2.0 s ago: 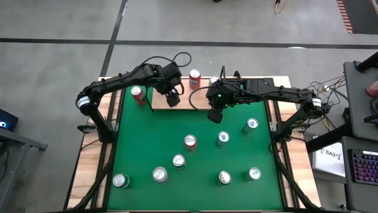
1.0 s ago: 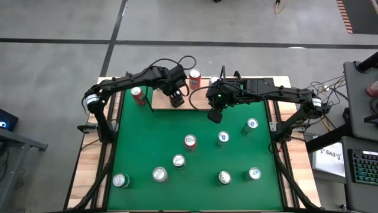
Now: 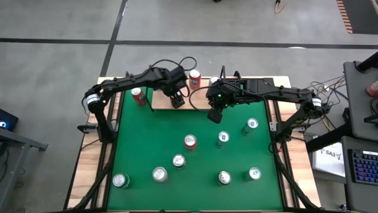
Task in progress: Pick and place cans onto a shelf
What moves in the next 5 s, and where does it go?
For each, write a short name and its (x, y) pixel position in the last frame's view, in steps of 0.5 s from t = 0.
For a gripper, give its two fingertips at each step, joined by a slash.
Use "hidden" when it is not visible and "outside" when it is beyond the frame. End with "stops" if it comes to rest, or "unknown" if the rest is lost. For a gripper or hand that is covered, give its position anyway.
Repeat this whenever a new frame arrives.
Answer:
robot's left gripper: (174, 90)/(179, 99) (174, 90)/(180, 102) (174, 84)/(179, 97) (172, 87)/(174, 97) (170, 100)/(170, 102) (166, 99)/(166, 99) stops
robot's right gripper: (209, 104)/(209, 104) (209, 104)/(209, 104) (206, 103)/(206, 103) (193, 102)/(193, 102) (181, 103)/(181, 103) (180, 99)/(180, 99) (181, 95)/(181, 95) (175, 98)/(175, 98) (178, 93)/(178, 92) stops

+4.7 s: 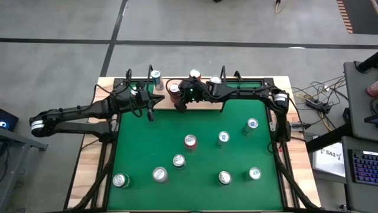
red soda can: (175, 93) (175, 93) (175, 93) (175, 93) (175, 92) (175, 89) (175, 86) stops
robot's right gripper: (176, 95)/(176, 94) (176, 94)/(176, 94) (175, 95)/(175, 95) (174, 97)/(174, 97) (175, 95)/(175, 95) (176, 91)/(176, 91) (177, 86)/(177, 86) stops

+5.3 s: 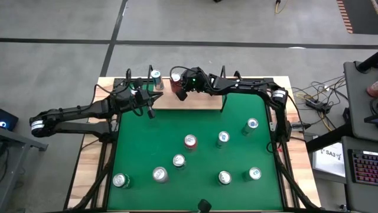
robot's left gripper: (163, 93)/(163, 93) (162, 89)/(162, 90) (162, 89)/(162, 89) (162, 89)/(162, 89) (162, 89)/(162, 89) (165, 90)/(165, 90) (174, 84)/(174, 84) (174, 76)/(174, 76) (173, 77)/(173, 77) (170, 76)/(170, 76) (162, 83)/(162, 83)
robot's right gripper: (179, 81)/(179, 81) (177, 75)/(177, 75) (178, 76)/(178, 76) (175, 77)/(175, 77) (177, 76)/(177, 76) (179, 75)/(179, 75) (197, 76)/(197, 76) (202, 86)/(202, 86) (202, 88)/(202, 87) (202, 88)/(202, 88) (205, 90)/(205, 90)

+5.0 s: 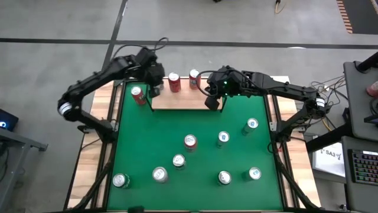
robot's left gripper: (162, 83)/(162, 83) (153, 79)/(153, 79) (171, 73)/(171, 73) (174, 76)/(174, 76) (174, 80)/(174, 80) (173, 81)/(173, 81) (174, 77)/(174, 77) (175, 67)/(175, 67) (173, 73)/(173, 73) (173, 79)/(173, 79) (179, 75)/(179, 75)

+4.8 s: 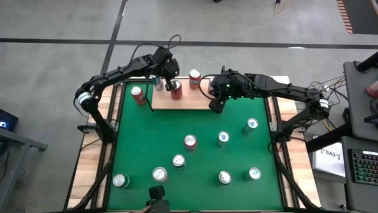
red soda can: (176, 90) (176, 90) (176, 91) (176, 90) (174, 89) (172, 88) (171, 88) (171, 89) (172, 92) (170, 94) (170, 95)
robot's left gripper: (177, 75)/(177, 75) (176, 79)/(176, 79) (179, 78)/(179, 78) (182, 85)/(182, 85) (176, 87)/(176, 87) (174, 83)/(174, 83) (169, 82)/(169, 82) (168, 84)/(168, 84) (171, 87)/(171, 87) (169, 89)/(169, 89) (169, 92)/(169, 92)

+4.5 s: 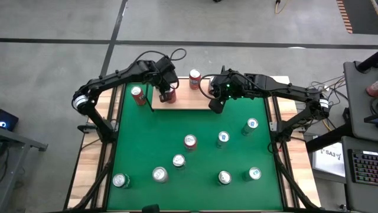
robot's left gripper: (169, 89)/(169, 89) (169, 92)/(169, 92) (168, 93)/(168, 93) (168, 86)/(168, 86) (166, 94)/(166, 94) (161, 96)/(161, 96) (162, 96)/(162, 96) stops
robot's right gripper: (209, 93)/(209, 93) (209, 93)/(209, 93) (209, 93)/(209, 93) (209, 93)/(209, 93) (206, 105)/(206, 105) (205, 106)/(205, 106) (211, 116)/(212, 116) (216, 138)/(216, 137) (226, 171)/(226, 171) (226, 175)/(226, 175) (222, 174)/(225, 172)

